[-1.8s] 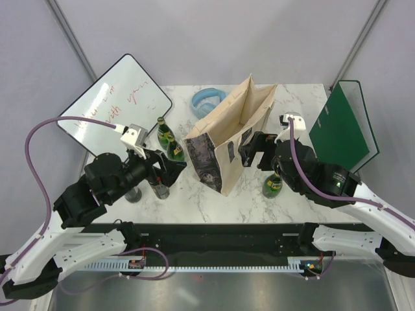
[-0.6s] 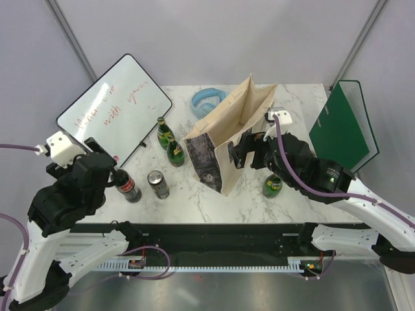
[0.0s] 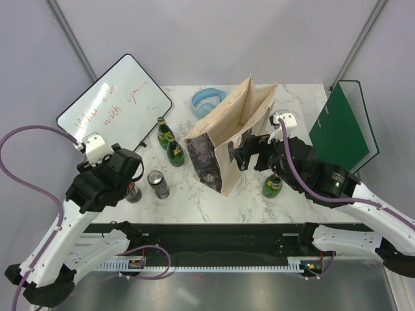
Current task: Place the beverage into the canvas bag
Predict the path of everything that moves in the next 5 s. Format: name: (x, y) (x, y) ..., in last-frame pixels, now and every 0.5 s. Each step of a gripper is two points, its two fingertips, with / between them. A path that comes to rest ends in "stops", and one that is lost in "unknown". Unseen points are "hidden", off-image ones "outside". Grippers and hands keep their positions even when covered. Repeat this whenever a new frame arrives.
cola bottle with red cap: (124, 182) (124, 182) (124, 182) (124, 182) (124, 183) (124, 169) (130, 135) (156, 103) (195, 82) (220, 76) (233, 86)
robot's left gripper: (99, 175)/(120, 162) (108, 178)/(127, 164) (110, 185)/(129, 171) (113, 182)/(127, 172) (113, 181)/(128, 172) (112, 164)/(130, 158) (118, 129)/(138, 127) (144, 91)/(164, 92) (185, 68)/(204, 74) (212, 63)/(230, 71) (228, 73)/(244, 81)
robot's right gripper: (234, 150)/(257, 145) (236, 151)/(259, 146) (237, 151)/(261, 145) (242, 152)/(266, 147) (243, 152)/(267, 147) (242, 152)/(266, 147) (240, 152)/(264, 147) (239, 154)/(262, 148) (246, 145)/(270, 146) (248, 133)/(273, 138) (252, 117)/(271, 125)

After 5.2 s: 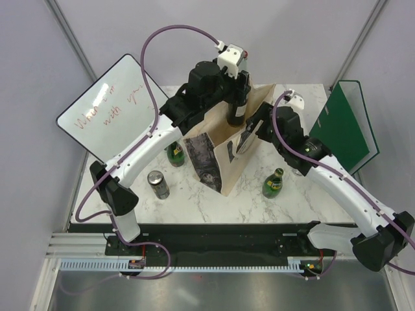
cola bottle with red cap: (239, 91) (242, 102) (242, 113) (248, 111) (248, 115) (246, 120) (246, 122) stops
robot's left gripper: (234, 79)/(250, 86) (236, 91)/(251, 98) (236, 103)/(250, 111) (247, 97)/(261, 104) (247, 105)/(261, 112) (245, 110)/(258, 118) (246, 114)/(258, 122) (245, 107)/(260, 117) (240, 82)/(259, 95) (188, 98)/(211, 109) (172, 144)/(192, 160)
robot's right gripper: (249, 120)/(266, 127) (256, 125)/(256, 125) (255, 129)/(255, 129) (253, 130)/(253, 130) (254, 133)/(254, 133) (256, 134)/(256, 134) (257, 134)/(257, 134) (258, 133)/(259, 134) (255, 132)/(267, 136) (262, 129)/(281, 134) (271, 156)/(292, 160)

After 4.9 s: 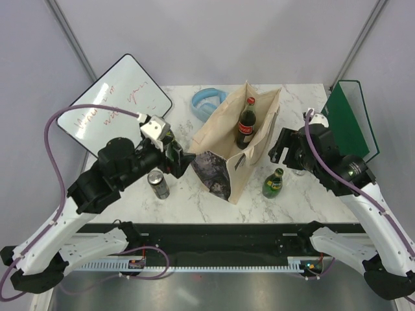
green glass bottle: (273, 184) (273, 184) (273, 184) (273, 183) (286, 161) (296, 115) (284, 89) (255, 107) (250, 125) (246, 131) (243, 134)
robot's left gripper: (174, 139)/(195, 154) (167, 163)/(186, 178) (163, 159)/(183, 174) (164, 159)/(184, 174) (164, 159)/(184, 174) (165, 159)/(185, 175) (165, 160)/(185, 175) (165, 159)/(185, 173) (181, 133)/(202, 142) (184, 130)/(203, 138) (192, 134)/(200, 137)
robot's right gripper: (271, 153)/(292, 157) (270, 174)/(288, 176) (270, 171)/(282, 173) (277, 168)/(284, 169) (286, 146)/(294, 146) (300, 95)/(311, 95) (286, 66)/(296, 65) (253, 89)/(262, 87) (250, 106)/(258, 104) (243, 110)/(251, 108) (239, 115)/(246, 112)

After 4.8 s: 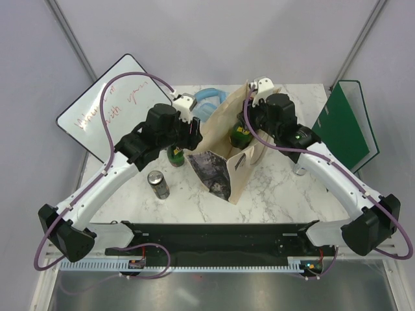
green glass bottle: (243, 133) (241, 135) (238, 139) (238, 143) stops
robot's left gripper: (189, 133)/(202, 138) (199, 136)/(199, 136) (204, 132)/(204, 132) (204, 133)/(204, 133) (204, 134)/(204, 134) (204, 133)/(205, 134) (198, 130)/(208, 136) (163, 118)/(187, 124) (160, 134)/(178, 136) (168, 141)/(180, 142) (171, 138)/(181, 139)
robot's right gripper: (240, 114)/(247, 112) (238, 119)/(245, 116) (233, 124)/(239, 121) (232, 127)/(238, 123) (232, 134)/(239, 129) (229, 116)/(238, 109) (233, 91)/(247, 85) (225, 99)/(239, 96) (234, 113)/(248, 109) (239, 112)/(253, 108) (239, 118)/(252, 114)

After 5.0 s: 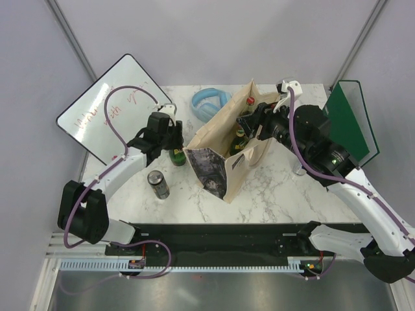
robot's left gripper: (171, 140)/(182, 140) (172, 140)/(180, 140) (168, 144)/(176, 144) (164, 128)/(172, 129) (168, 139)/(175, 139) (171, 143)/(179, 144) (168, 143)/(180, 144) (171, 144)/(177, 145) (170, 148)/(180, 149) (170, 148)/(178, 148) (168, 149)/(176, 149)
robot's right gripper: (238, 118)/(252, 114) (239, 119)/(253, 115) (240, 122)/(253, 119) (241, 126)/(255, 123) (242, 128)/(256, 124) stops

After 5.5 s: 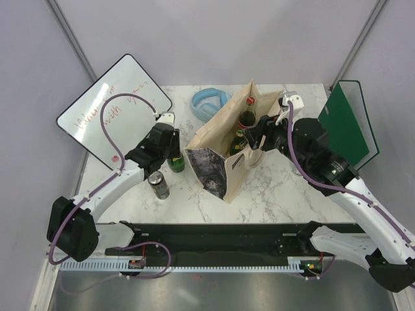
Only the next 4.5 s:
green glass bottle: (175, 157) (175, 157) (175, 157) (172, 149) (170, 139) (188, 124) (205, 108) (217, 99) (228, 118) (233, 132)
robot's left gripper: (167, 147)/(177, 147) (167, 146)/(178, 146) (169, 144)/(176, 144) (167, 142)/(174, 143) (167, 126)/(174, 127) (178, 100)/(186, 102) (203, 82)/(212, 86) (217, 76)/(226, 81) (233, 94)/(240, 98) (238, 109)/(244, 113)
robot's right gripper: (244, 130)/(258, 126) (243, 130)/(257, 126) (243, 130)/(257, 127) (243, 133)/(257, 129) (243, 137)/(257, 133) (244, 138)/(257, 135) (244, 139)/(258, 135) (249, 138)/(263, 136) (258, 134)/(273, 135) (254, 135)/(266, 137)

